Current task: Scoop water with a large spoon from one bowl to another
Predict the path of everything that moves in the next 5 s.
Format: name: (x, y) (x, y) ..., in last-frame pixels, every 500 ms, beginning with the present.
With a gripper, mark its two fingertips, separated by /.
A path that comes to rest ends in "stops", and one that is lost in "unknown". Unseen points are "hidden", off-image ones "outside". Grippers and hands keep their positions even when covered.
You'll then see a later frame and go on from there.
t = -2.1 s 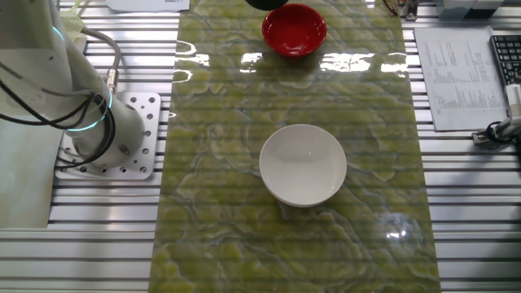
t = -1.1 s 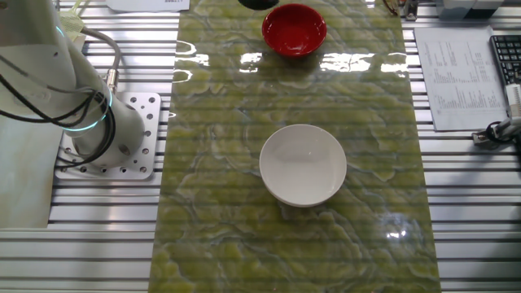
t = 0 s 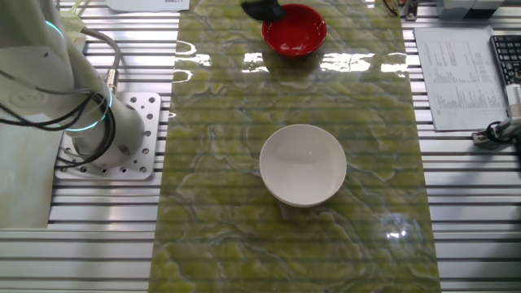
black ladle: (266, 6) (280, 13) (292, 20) (285, 20) (292, 28) (300, 36) (315, 47) (337, 63) (344, 69) (337, 78) (328, 103)
gripper: outside outside outside outside outside outside (338, 8)/(347, 10) (337, 21)/(347, 22) (337, 25)/(347, 25) (334, 31)/(344, 32) (329, 60)/(339, 61)

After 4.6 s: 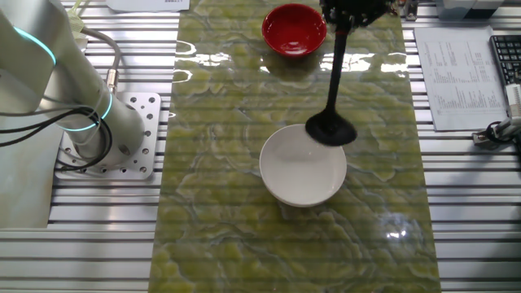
black ladle: (335, 80) (326, 109) (332, 119) (327, 116) (323, 116) (320, 121) (314, 126) (310, 129) (309, 131) (309, 133) (308, 135)
gripper: (333, 33)/(343, 34) (330, 62)/(339, 64) (328, 69)/(338, 69) (320, 68)/(330, 68) (319, 72)/(328, 72) (317, 77)/(327, 78) (308, 84)/(317, 84) (306, 87)/(315, 87) (306, 89)/(315, 89) (306, 92)/(315, 92) (304, 94)/(313, 95)

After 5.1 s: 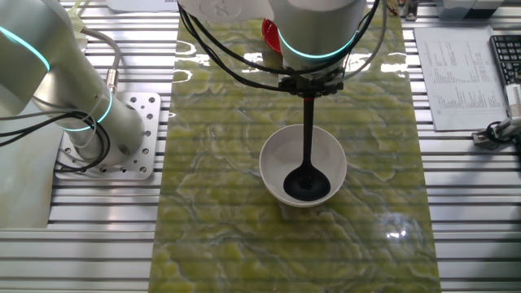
gripper: (304, 95)/(313, 95) (304, 96)/(313, 96) (304, 96)/(313, 96) (305, 96)/(314, 96) (305, 97)/(314, 97) (305, 97)/(314, 97) (304, 96)/(313, 96) (303, 96)/(312, 96) (303, 96)/(312, 96) (300, 96)/(316, 96) (306, 88)/(325, 90)

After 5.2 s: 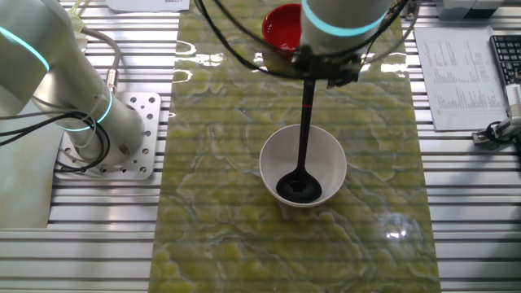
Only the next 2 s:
gripper: (310, 83)/(328, 86) (328, 77)/(329, 78) (339, 81)/(339, 81) (338, 101)/(338, 101) (332, 117)/(332, 117)

